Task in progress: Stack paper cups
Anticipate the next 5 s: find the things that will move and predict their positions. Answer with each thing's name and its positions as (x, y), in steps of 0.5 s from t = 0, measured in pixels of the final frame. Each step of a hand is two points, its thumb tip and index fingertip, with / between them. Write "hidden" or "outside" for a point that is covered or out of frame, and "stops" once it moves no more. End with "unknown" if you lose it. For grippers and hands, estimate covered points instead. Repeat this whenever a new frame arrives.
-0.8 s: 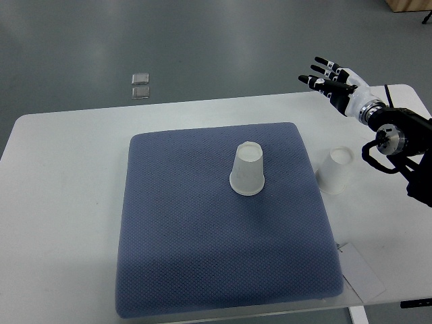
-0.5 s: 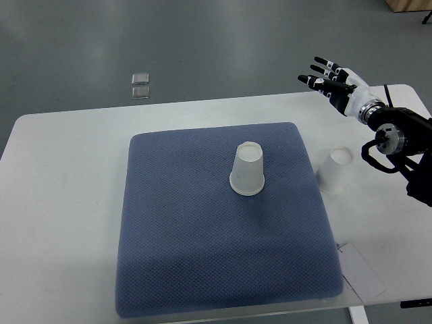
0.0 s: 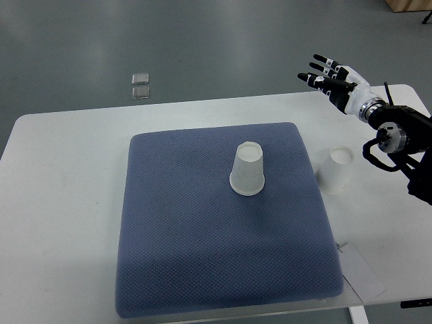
white paper cup: (335, 171) (335, 171) (335, 171) (335, 171) (335, 171) (335, 171) (335, 171) (330, 150) (299, 83) (257, 99) (248, 119)
five-fingered robot hand: (298, 76)/(314, 56) (309, 80)/(317, 52) (320, 85)/(320, 47) (339, 104)/(324, 58) (357, 163)/(322, 129) (353, 170)/(318, 139) (350, 172)/(322, 150) (344, 150)/(321, 134) (317, 82)/(291, 65) (276, 95)/(244, 82) (268, 115)/(234, 102)

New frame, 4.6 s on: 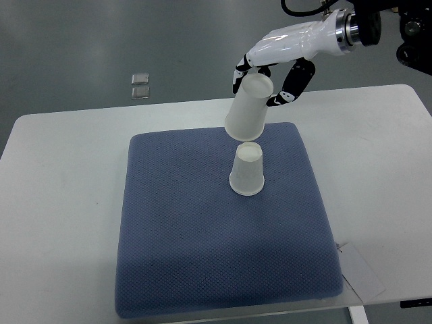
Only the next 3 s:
white paper cup: (248, 108) (248, 122) (248, 135) (248, 149) (248, 160) (247, 166) (247, 166)
five-fingered robot hand: (267, 103)/(235, 92) (268, 117)/(233, 105) (269, 132)/(232, 118) (270, 146)/(230, 131) (302, 86)/(286, 50) (320, 54)/(326, 14) (316, 60)/(336, 36)

